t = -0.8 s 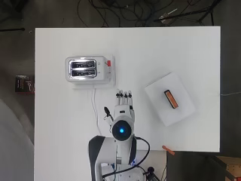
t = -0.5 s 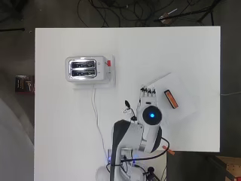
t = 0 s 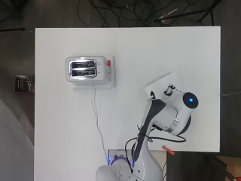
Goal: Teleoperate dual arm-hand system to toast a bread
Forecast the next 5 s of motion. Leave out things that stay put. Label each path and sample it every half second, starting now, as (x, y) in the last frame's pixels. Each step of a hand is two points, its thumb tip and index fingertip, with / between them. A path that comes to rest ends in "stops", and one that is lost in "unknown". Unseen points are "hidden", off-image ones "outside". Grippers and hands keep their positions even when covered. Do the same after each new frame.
bread slice with orange crust: hidden hidden hidden (170, 100) (146, 71) (89, 65) hidden hidden hidden (83, 74) (84, 74)
white five-fingered robot hand: (152, 92)/(171, 86) (158, 97)/(172, 91) (164, 102)/(174, 97) (168, 104)/(175, 100) (147, 78)/(153, 70) (92, 69)/(93, 60) (87, 69)/(87, 55) (82, 69)/(82, 51) (97, 68)/(100, 48) (112, 67)/(118, 49) (113, 68)/(121, 53)

